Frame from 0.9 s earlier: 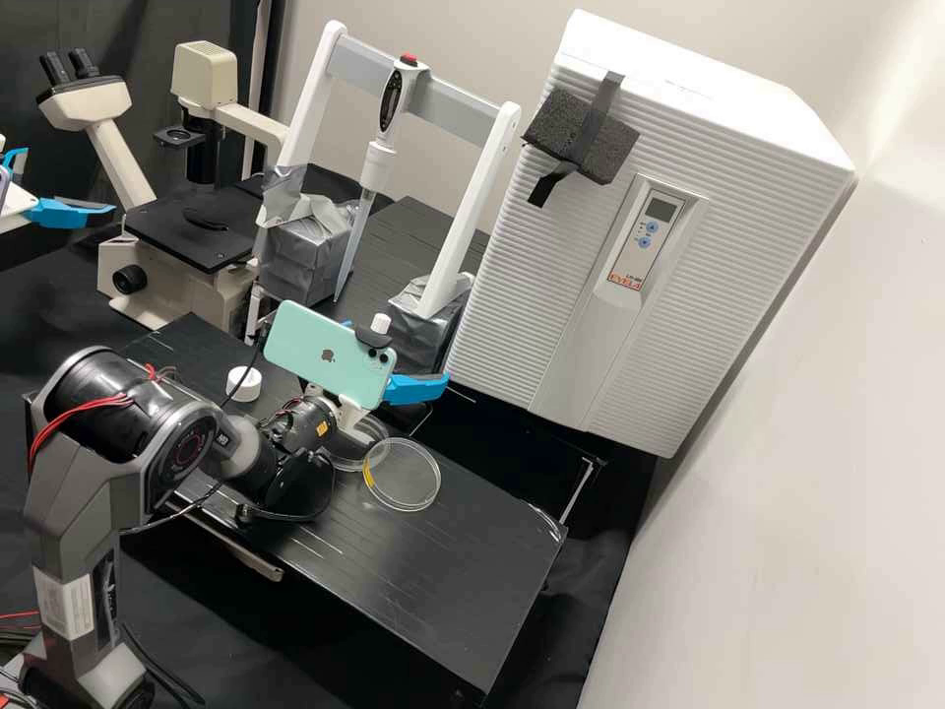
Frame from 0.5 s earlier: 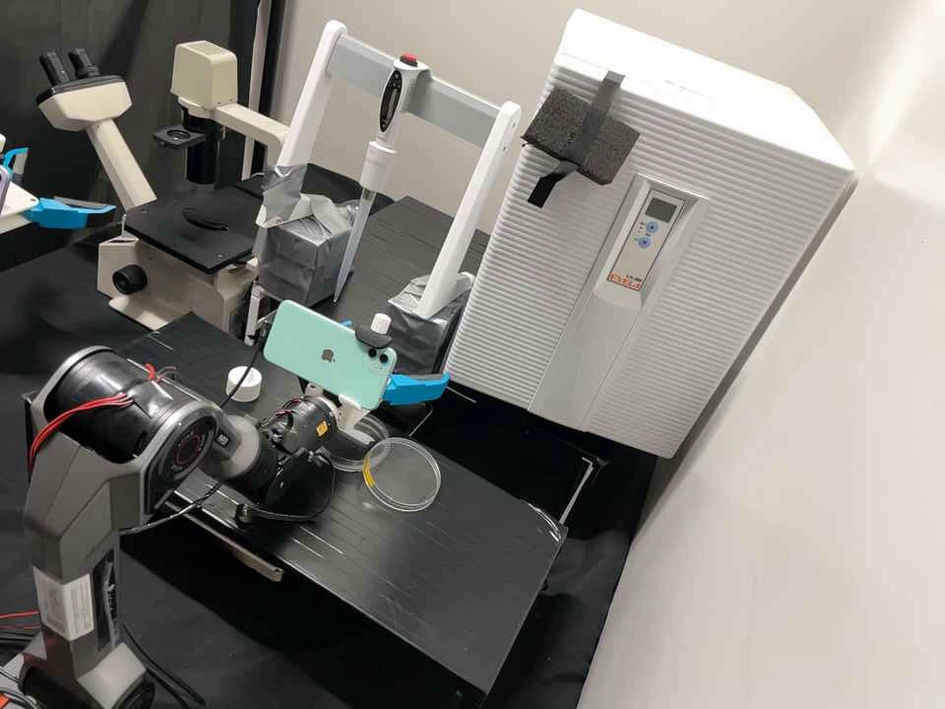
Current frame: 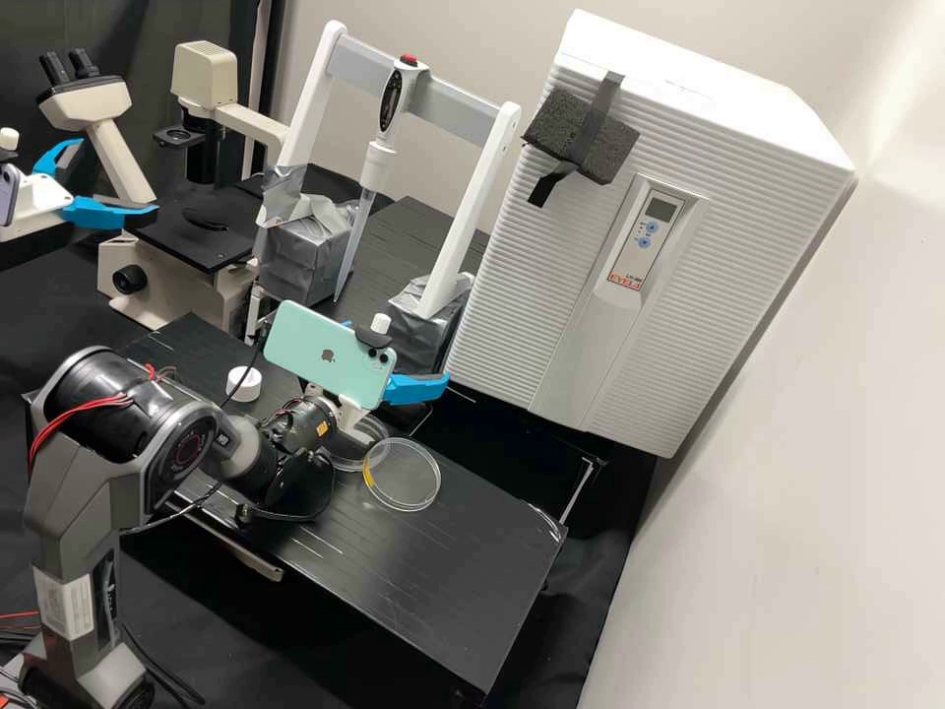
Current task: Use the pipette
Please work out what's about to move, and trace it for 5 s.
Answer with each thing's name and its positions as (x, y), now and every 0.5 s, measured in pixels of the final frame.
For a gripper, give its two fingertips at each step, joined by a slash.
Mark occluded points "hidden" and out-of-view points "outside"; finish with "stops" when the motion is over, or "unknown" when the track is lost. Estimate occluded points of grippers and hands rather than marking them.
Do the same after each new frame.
robot's left gripper: (145, 212)/(70, 150) (143, 187)/(89, 121) (139, 184)/(93, 116) (137, 189)/(94, 127) stops
robot's right gripper: (444, 381)/(352, 328) (444, 380)/(352, 327) (431, 264)/(321, 209) (438, 192)/(328, 138) (400, 146)/(372, 134) (408, 154)/(381, 141) (411, 156)/(384, 144) (410, 163)/(383, 151) (407, 162)/(380, 150) (400, 158)/(373, 147) (398, 156)/(370, 144)

